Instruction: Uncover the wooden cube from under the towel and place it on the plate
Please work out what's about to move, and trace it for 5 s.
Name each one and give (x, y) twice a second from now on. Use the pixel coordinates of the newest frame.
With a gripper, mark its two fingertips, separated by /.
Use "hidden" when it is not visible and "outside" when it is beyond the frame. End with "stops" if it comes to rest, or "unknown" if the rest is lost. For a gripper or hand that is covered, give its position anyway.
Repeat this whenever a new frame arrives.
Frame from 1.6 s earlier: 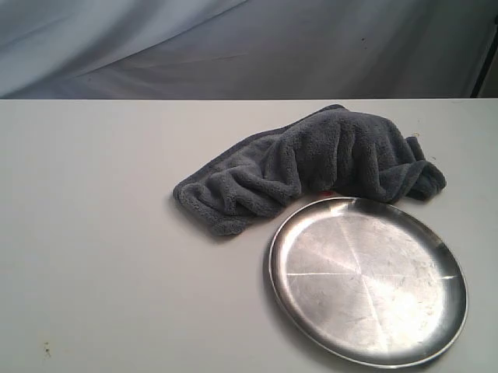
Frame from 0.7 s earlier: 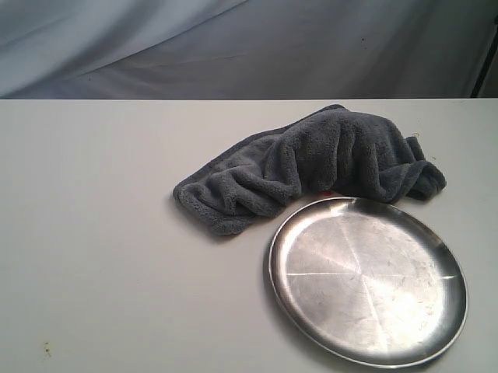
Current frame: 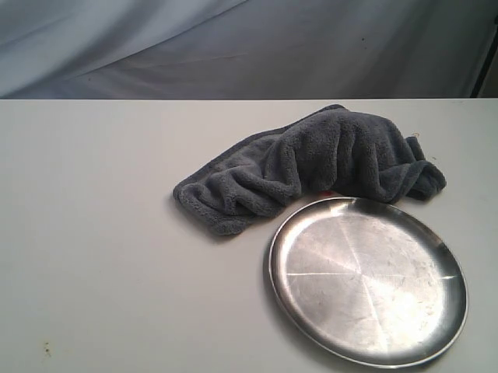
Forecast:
robot's right gripper: outside outside outside outside outside (456, 265)/(456, 265) (372, 272)/(372, 272) (295, 177)/(295, 177) (372, 162)/(372, 162) (376, 102)/(376, 102) (292, 114)/(292, 114)

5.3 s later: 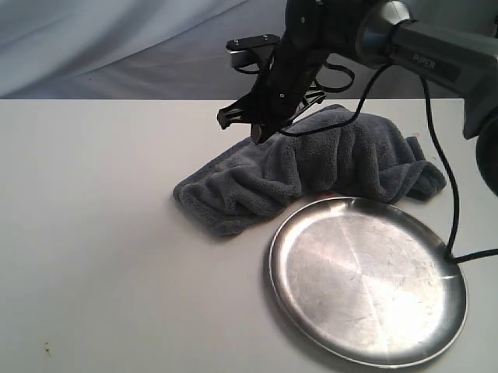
robot's right gripper: (257, 141)/(257, 141) (311, 191)/(311, 191) (420, 157)/(420, 157) (381, 105)/(381, 105) (293, 108)/(293, 108) (256, 149)/(256, 149) (280, 198)/(280, 198) (398, 190)/(398, 190) (368, 115)/(368, 115) (316, 115)/(339, 110) (327, 118)/(366, 107)

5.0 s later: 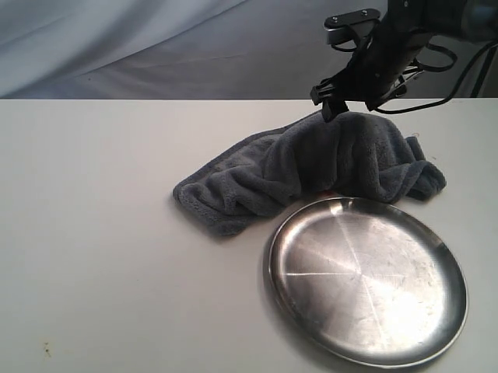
grey towel: (309, 167) (309, 169) (310, 167) (285, 153) (243, 133) (237, 161) (191, 168) (197, 183) stops
robot's right gripper: (327, 118)/(366, 107) (330, 137)/(365, 128) (349, 131)/(351, 130) (339, 75)/(342, 75) (260, 45)/(262, 45) (259, 96)/(261, 96) (196, 103)/(198, 103) (239, 139)/(241, 138) (227, 135)/(258, 126) (277, 93)/(317, 88) (303, 91)/(359, 89)

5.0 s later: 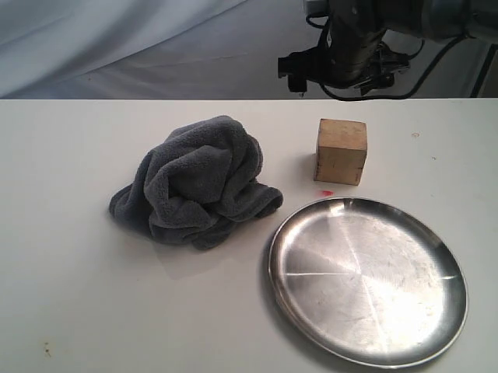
wooden cube: (341, 152) (341, 152) (341, 152) (341, 152) (343, 152) (343, 152) (343, 152) (340, 152) (347, 151) (349, 164) (344, 210)
robot's right gripper: (302, 93)/(359, 91) (315, 114)/(369, 117) (311, 128)/(364, 133) (314, 127)/(367, 130) (323, 127)/(376, 132) (319, 134)/(372, 136) (315, 141)/(366, 137) (314, 155)/(361, 151) (321, 140)/(370, 134) (316, 153)/(369, 143) (318, 221)/(371, 205)

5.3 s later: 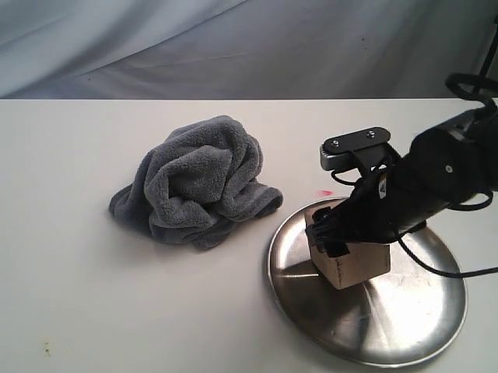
wooden cube: (348, 246) (350, 250) (352, 255) (355, 258) stops
robot's right gripper: (321, 243)/(373, 227) (322, 247)/(374, 232) (326, 237)/(379, 222) (323, 149)/(375, 133) (342, 101)/(345, 100) (496, 47)/(496, 47) outside outside outside stops

